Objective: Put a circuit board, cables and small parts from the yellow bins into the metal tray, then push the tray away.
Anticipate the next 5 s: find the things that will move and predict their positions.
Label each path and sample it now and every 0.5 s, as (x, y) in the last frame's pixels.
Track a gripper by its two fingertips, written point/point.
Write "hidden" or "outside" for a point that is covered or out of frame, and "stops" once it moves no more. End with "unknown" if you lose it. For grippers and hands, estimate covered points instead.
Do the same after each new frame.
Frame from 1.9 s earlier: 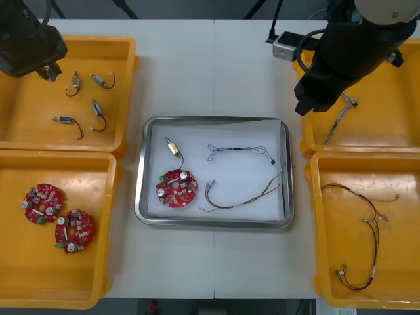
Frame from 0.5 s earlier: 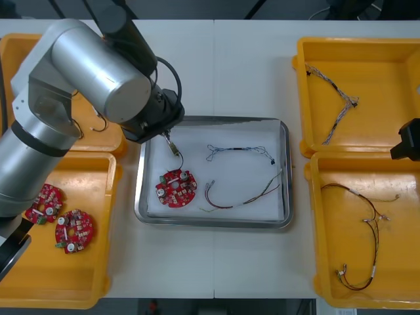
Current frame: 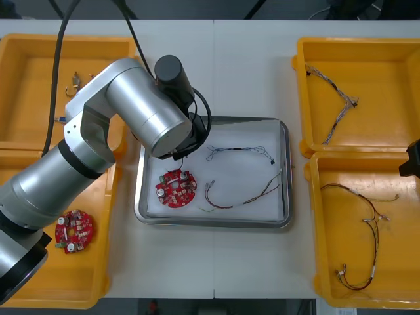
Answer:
left gripper: (183, 144)/(191, 139) (190, 150)/(198, 144) (189, 151)/(200, 144) (173, 145)/(191, 133) (135, 129)/(159, 114) (84, 125)/(101, 105) (52, 137)/(52, 113) (39, 161)/(31, 138) (30, 176)/(24, 156) (28, 176)/(21, 157) (25, 172)/(17, 153)
right gripper: (400, 172)/(408, 151) (397, 173)/(405, 152) (397, 173)/(405, 152) (397, 173)/(405, 152) (397, 173)/(405, 152) (392, 175)/(401, 154) (356, 170)/(362, 149) (309, 181)/(311, 161) (269, 199)/(270, 179) (232, 214)/(232, 195) (221, 230)/(222, 210)

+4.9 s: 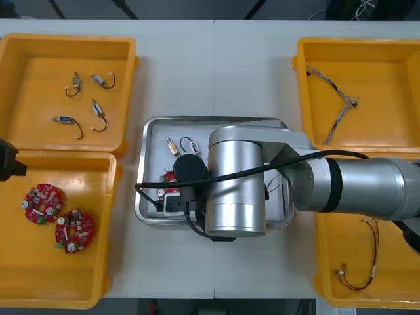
small silver solenoid with black wire: (192, 148) (192, 148) (192, 149) (192, 149) (191, 143) (193, 122) (196, 100) (197, 82) (192, 63) (194, 45) (197, 36)
metal tray with white liner: (214, 172) (214, 172) (214, 172) (213, 173) (213, 166) (215, 141) (217, 119) (218, 98) (214, 78) (215, 59) (216, 52)
right gripper: (221, 230)/(222, 209) (222, 231)/(222, 213) (222, 232)/(222, 218) (220, 229)/(221, 223) (220, 221)/(221, 215) (222, 193)/(223, 187) (221, 167)/(222, 161) (220, 145)/(221, 139) (218, 121)/(219, 116) (219, 100)/(220, 95) (219, 94)/(220, 88)

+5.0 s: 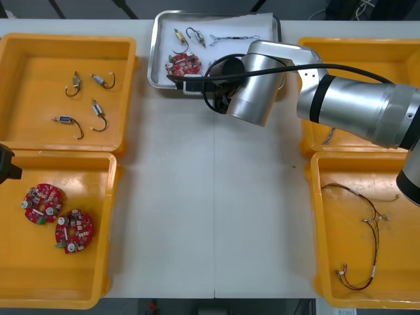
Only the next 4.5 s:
right gripper: (219, 94)/(220, 88) (223, 100)/(224, 87) (226, 107)/(228, 87) (270, 102)/(269, 81) (326, 112)/(328, 90) (378, 132)/(385, 110) (407, 149)/(417, 127) (405, 159)/(414, 136) (397, 164)/(405, 143) (395, 165)/(403, 144)

